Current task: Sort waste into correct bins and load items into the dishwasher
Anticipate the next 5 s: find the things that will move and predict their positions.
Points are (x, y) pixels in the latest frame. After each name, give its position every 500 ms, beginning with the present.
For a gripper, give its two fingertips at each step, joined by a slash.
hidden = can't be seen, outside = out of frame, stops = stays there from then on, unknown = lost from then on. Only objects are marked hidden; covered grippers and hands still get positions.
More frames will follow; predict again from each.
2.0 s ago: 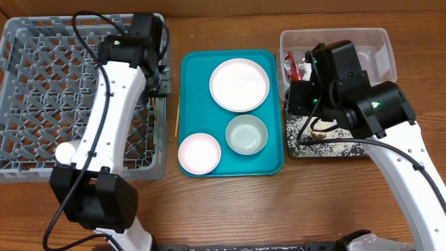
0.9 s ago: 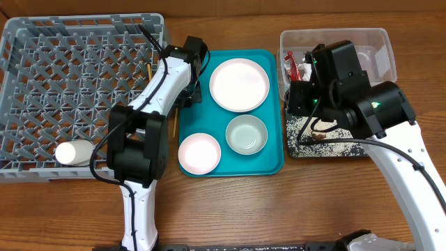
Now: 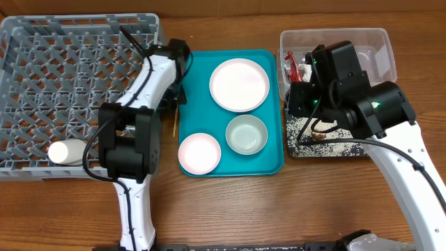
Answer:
wooden chopstick: (176, 112) (176, 112) (176, 112) (176, 112) (179, 113) (175, 97) (152, 97) (138, 104) (142, 111) stops
left gripper: (161, 100)/(183, 100) (163, 98)/(192, 98) (164, 98)/(191, 98) (170, 99)/(187, 99) (178, 100)/(183, 100) (174, 84)/(178, 84) (149, 82)/(153, 82) (134, 87)/(139, 87) (131, 88)/(148, 88) (152, 86)/(183, 86) (200, 106)/(230, 108)
right gripper: (289, 100)/(321, 103) (289, 100)/(321, 103) (289, 100)/(321, 103) (289, 100)/(321, 103) (289, 100)/(321, 103) (289, 100)/(321, 103) (289, 100)/(321, 103) (289, 100)/(321, 103) (288, 100)/(321, 103) (282, 99)/(321, 102) (278, 98)/(321, 102)

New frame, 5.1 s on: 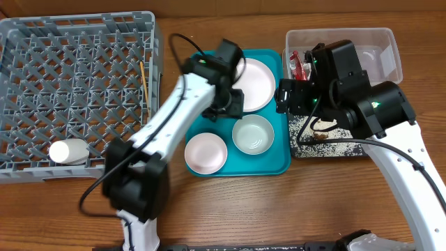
grey-green bowl: (253, 135) (253, 135) (252, 130) (196, 100) (128, 82) (81, 83) (88, 90) (90, 93) (102, 99) (116, 107) hidden
left gripper: (210, 112)/(238, 115) (225, 123)/(241, 126) (231, 125)/(236, 126) (174, 96)/(179, 97) (109, 80)/(114, 82) (67, 84)/(71, 86) (74, 88)/(78, 90) (77, 91)/(81, 94) (87, 94)/(95, 97) (97, 94)/(124, 100) (138, 82)/(174, 82)

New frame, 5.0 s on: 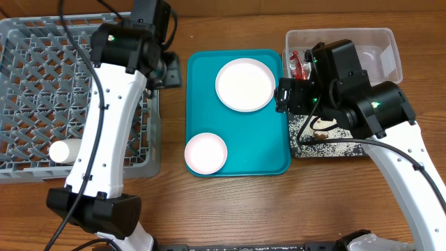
pink bowl: (206, 153) (206, 153) (212, 150) (217, 148) (142, 87) (46, 99) (36, 108) (40, 99) (49, 97) (54, 96) (63, 98)
left gripper: (138, 82)/(174, 82) (176, 136)/(204, 136) (188, 143)/(203, 142) (197, 146)/(202, 145) (123, 89)/(128, 90) (35, 104)/(39, 106) (25, 112)/(29, 114) (29, 102)/(33, 105) (37, 99)/(41, 101) (41, 97)/(46, 99) (46, 94)/(63, 99)

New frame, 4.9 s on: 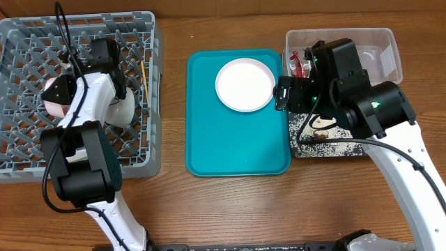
pink bowl: (60, 98) (77, 100) (80, 101) stops
pale pink plate: (245, 85) (245, 85) (245, 85) (245, 86) (245, 88) (227, 77) (127, 57) (46, 67) (12, 83) (21, 87) (35, 92)
left gripper: (41, 96)/(55, 100) (66, 86)/(93, 94) (145, 88)/(176, 92) (199, 94)/(226, 93) (217, 103)/(225, 102) (201, 84)/(206, 83) (112, 61)/(117, 61) (36, 69)/(41, 70) (1, 85)/(5, 85) (8, 87)/(13, 87) (16, 83)/(31, 86)

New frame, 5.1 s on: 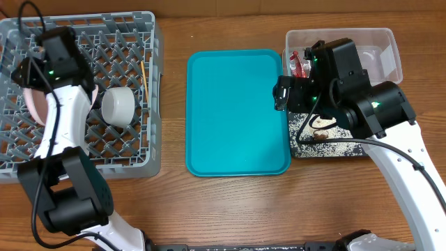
pale pink plate: (38, 92) (49, 92) (58, 92) stops
left gripper: (17, 81)/(36, 85) (42, 80)/(69, 86) (68, 82)/(100, 90) (104, 93)/(124, 108) (139, 104)/(148, 126) (169, 111)/(169, 139) (172, 111)/(172, 139) (162, 125)/(162, 155) (156, 129)/(156, 162) stops
right gripper: (277, 96)/(320, 100) (277, 97)/(320, 101) (278, 98)/(321, 101) (279, 94)/(321, 98) (280, 91)/(322, 96) (281, 89)/(322, 93) (281, 89)/(322, 93) (281, 89)/(322, 93) (292, 82)/(334, 88) (346, 50)/(393, 61) (341, 118)/(379, 123)

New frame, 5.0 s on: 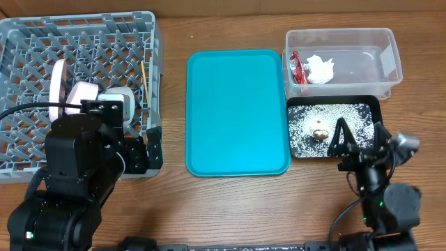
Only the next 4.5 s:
left gripper: (156, 128)/(156, 160) (156, 128)/(156, 160) (156, 128)/(156, 160) (150, 129)/(155, 157) (118, 132)/(148, 138) (94, 133)/(142, 133) (99, 139)/(148, 139) (113, 144)/(156, 142) (116, 146)/(158, 145) (116, 146)/(159, 146)
right gripper: (341, 118)/(379, 123) (347, 131)/(383, 135) (342, 132)/(376, 137) (337, 135)/(371, 142) stops

